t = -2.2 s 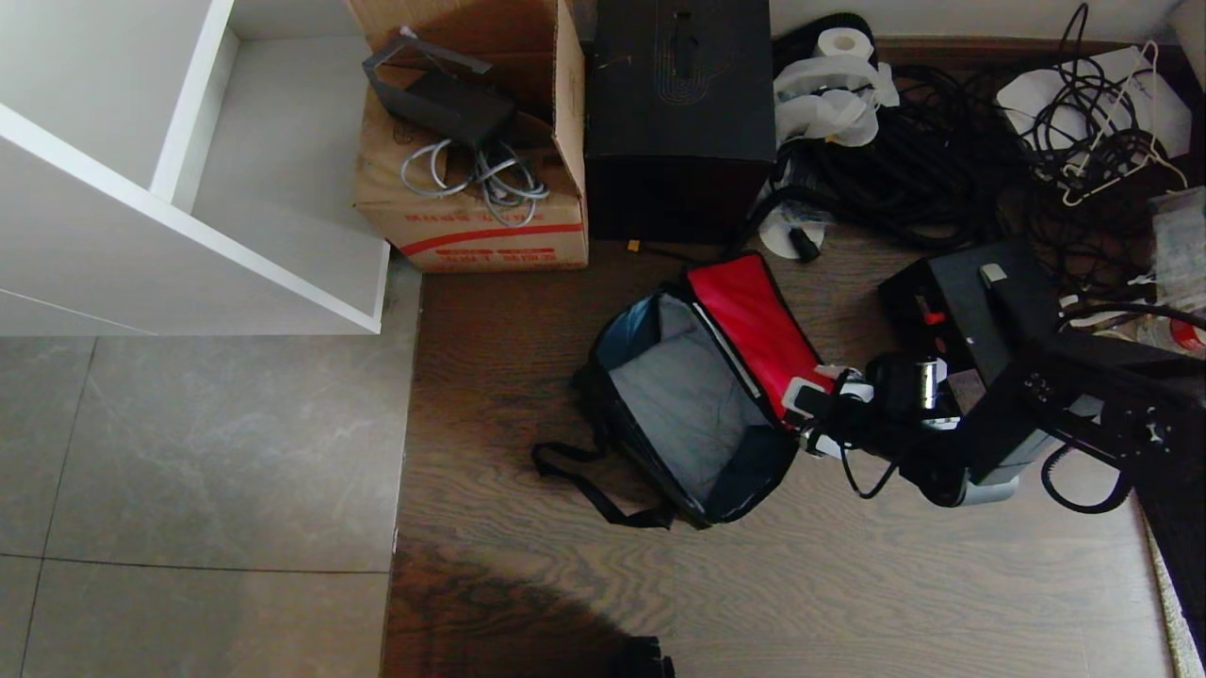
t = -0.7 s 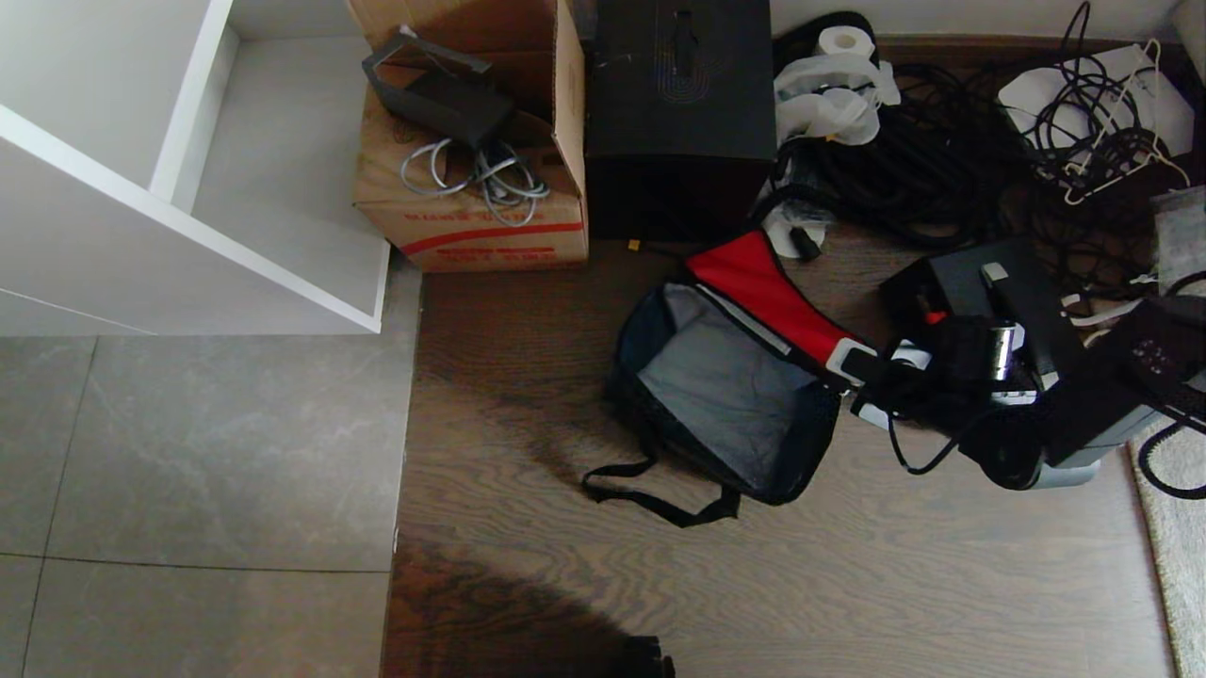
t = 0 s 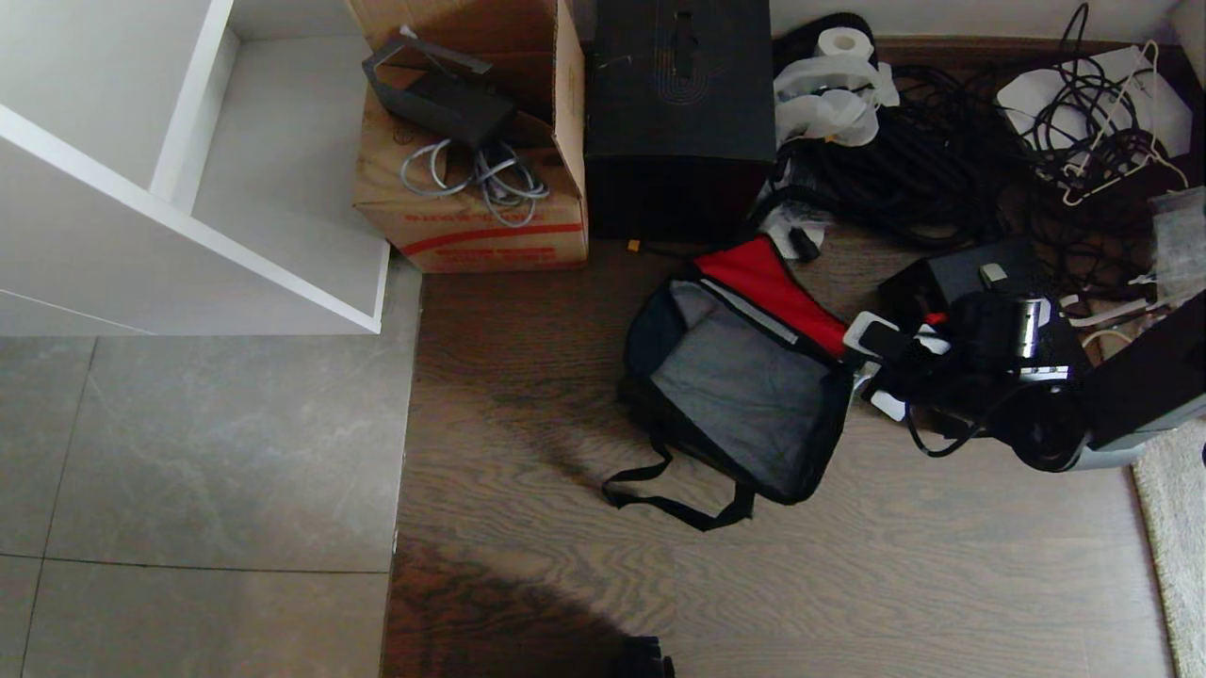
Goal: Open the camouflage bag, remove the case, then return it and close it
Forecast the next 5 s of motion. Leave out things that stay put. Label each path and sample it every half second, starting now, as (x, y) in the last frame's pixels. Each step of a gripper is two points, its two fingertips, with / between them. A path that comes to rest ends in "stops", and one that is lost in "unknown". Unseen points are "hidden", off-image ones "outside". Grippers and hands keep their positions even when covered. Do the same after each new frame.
robot's right gripper: (860, 341)/(861, 339) (865, 288)/(866, 286) (867, 301)/(869, 300) (839, 356)/(854, 335) (843, 398)/(871, 350) (887, 433)/(905, 369) (810, 397)/(859, 351) (756, 353)/(813, 315) (715, 339)/(769, 301) (709, 314)/(767, 283) (721, 319)/(751, 302)

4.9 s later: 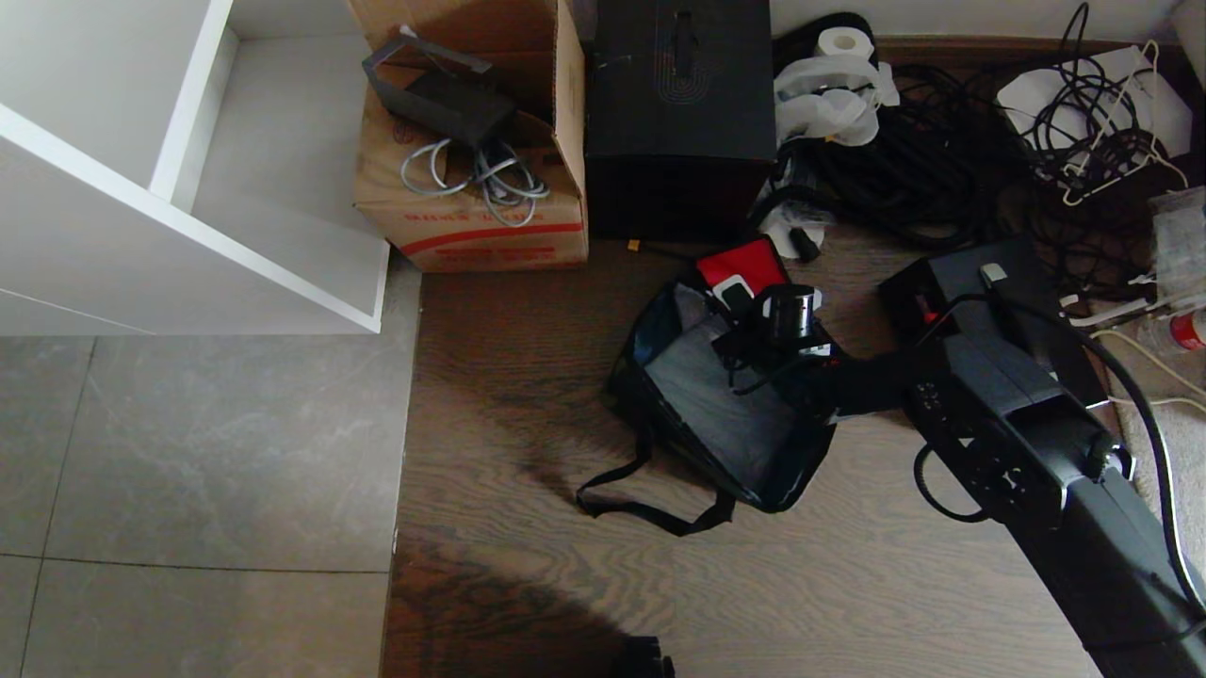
camouflage bag with red-lined lid: (727, 379) (730, 378) (747, 365) (754, 348) (735, 342) (717, 408) (710, 453) (726, 429) stops
robot's right gripper: (716, 321)/(755, 299) (745, 299)/(748, 297) (781, 266)/(785, 264) (812, 219)/(816, 218) (789, 200)/(794, 199) (753, 309)/(757, 307) (734, 346)/(737, 345) (725, 327)/(759, 312) (721, 363)/(770, 338) (779, 344)/(836, 317) (914, 298)/(996, 264)

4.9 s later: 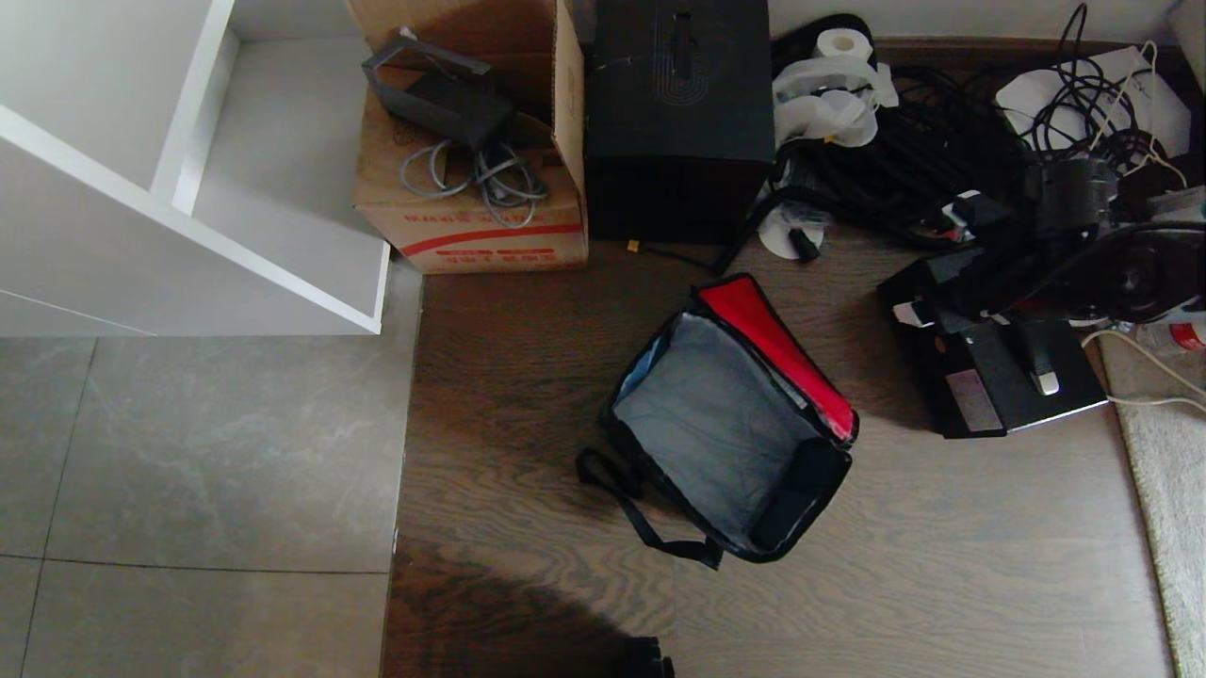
robot's right gripper: (897, 298)/(977, 267) (976, 291)/(1070, 248) (992, 297)/(1085, 252) (1011, 302)/(1104, 260) (1003, 315)/(1090, 279) (1012, 306)/(1098, 275) (1026, 303)/(1113, 273) (1049, 293)/(1137, 263) (1056, 297)/(1144, 268) (1078, 301)/(1119, 287) (1081, 293)/(1095, 288)

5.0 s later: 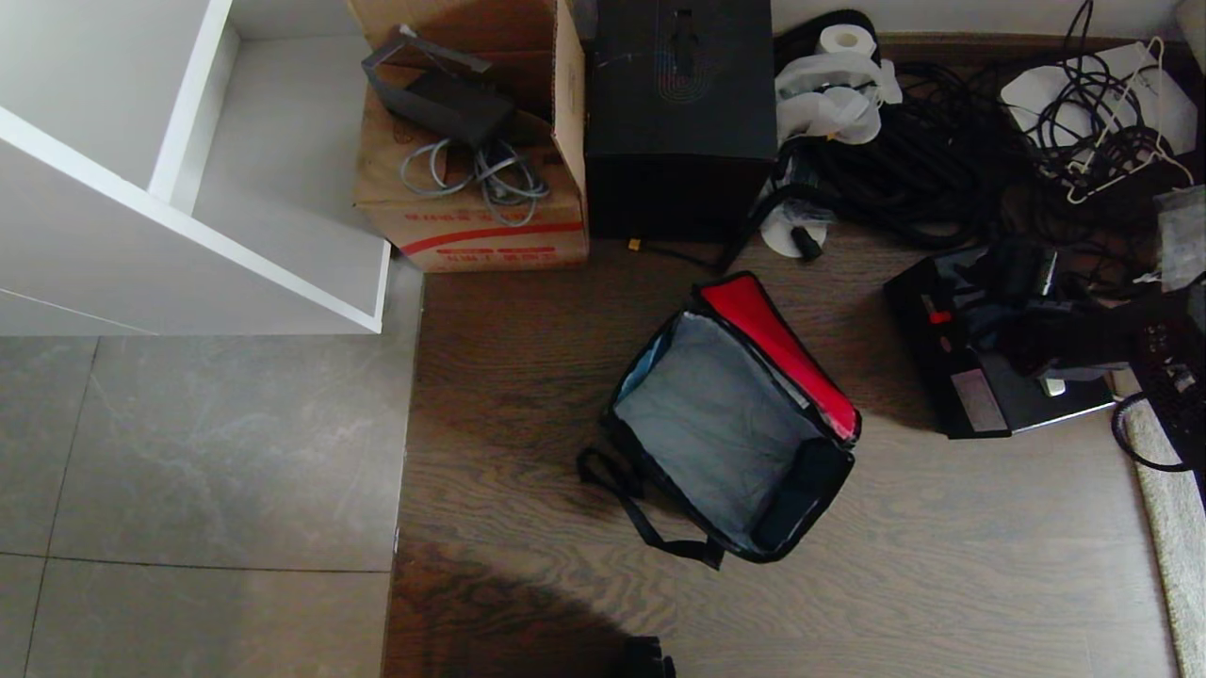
black case with handle: (995, 337) (1004, 295) (1007, 282) (1003, 282) (981, 300) (964, 313) (945, 320) (942, 320) (967, 328) (970, 336) (965, 344)
robot's right gripper: (1081, 293)/(1095, 288) (1101, 238)/(1113, 233) (1121, 207)/(1134, 200) (1104, 196)/(1120, 188) (1077, 206)/(1094, 197) (1056, 222)/(1072, 213) (1036, 223)/(1052, 213) (1026, 226)/(1042, 218) (1046, 249)/(1060, 241) (1052, 262)/(1064, 255) (1039, 293)/(1049, 288)

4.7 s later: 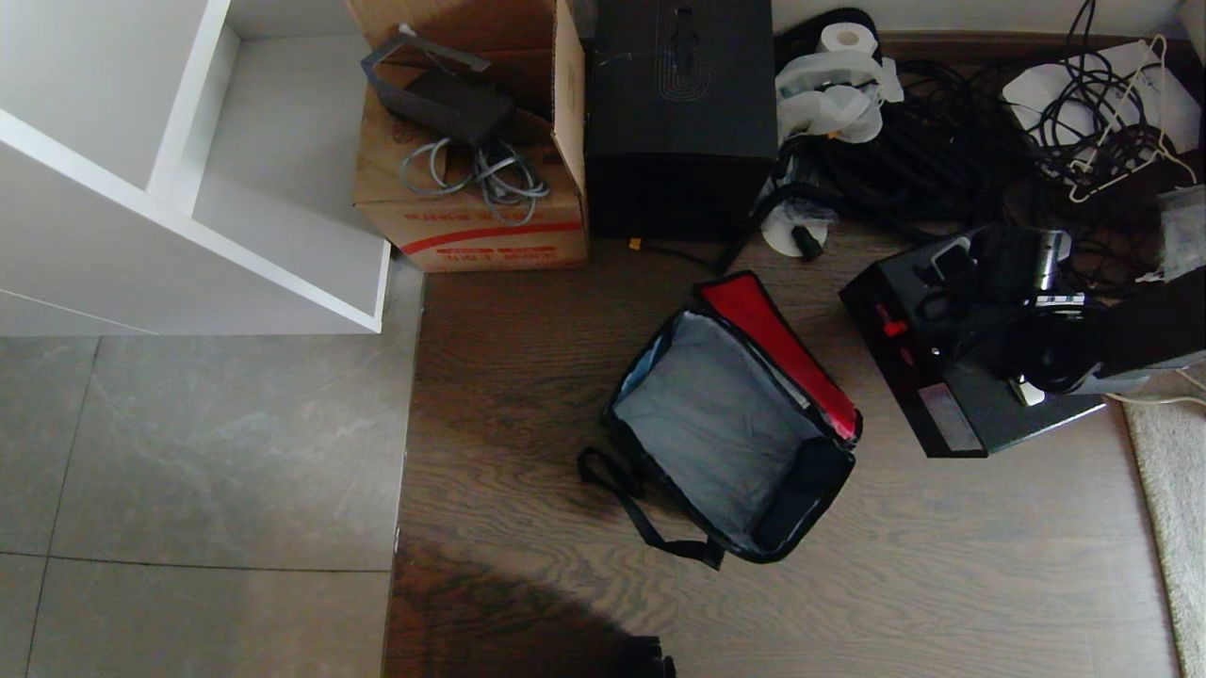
robot's right gripper: (1044, 283)/(1055, 277) (1040, 300)/(1049, 296) (1021, 323)/(1047, 311) (966, 348)/(1017, 323) (912, 339)/(980, 307) (857, 345)/(932, 311) (779, 386)/(840, 354) (739, 405)/(793, 371) (730, 368)/(780, 331) (729, 372)/(780, 336) (747, 359)/(769, 345)

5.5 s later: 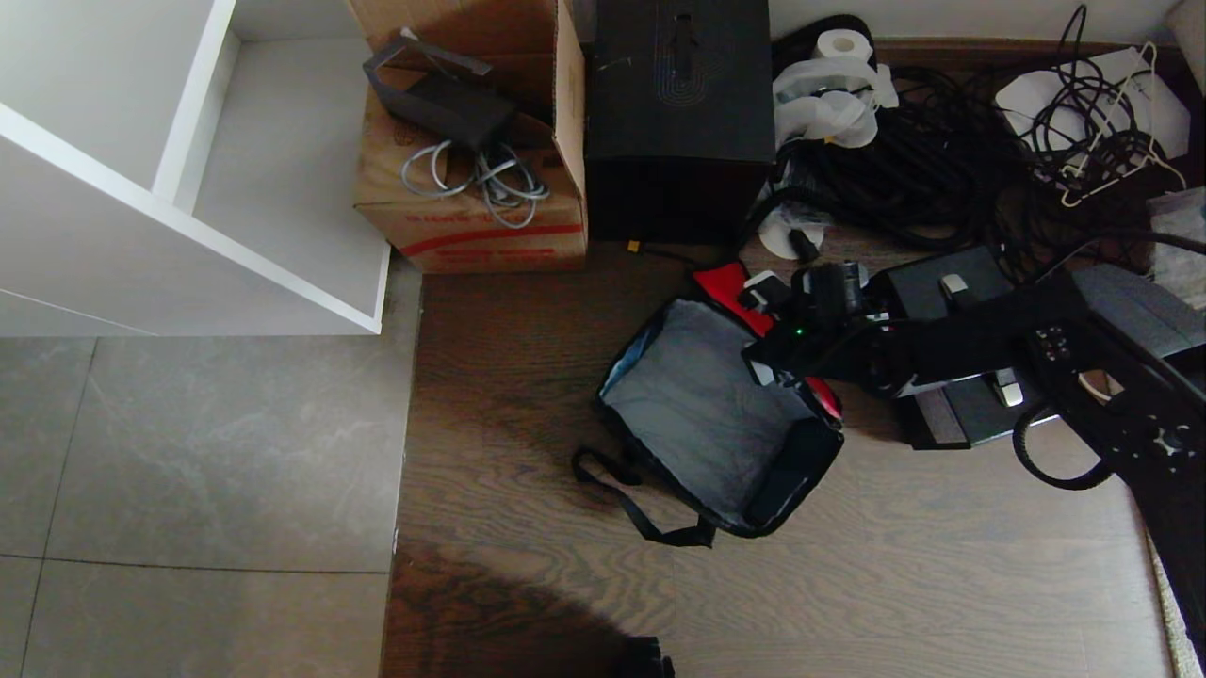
camouflage bag with red-lined lid: (720, 405) (718, 366) (736, 349) (754, 345) (763, 351) stops
robot's right gripper: (749, 333)/(752, 332) (753, 296)/(755, 295) (786, 289)/(789, 287) (807, 275)/(810, 274) (811, 285)/(813, 284) (787, 304)/(799, 295) (774, 318)/(812, 292) (767, 336)/(812, 300) (822, 321)/(881, 282) (923, 317)/(1005, 273) (937, 313)/(1016, 269)

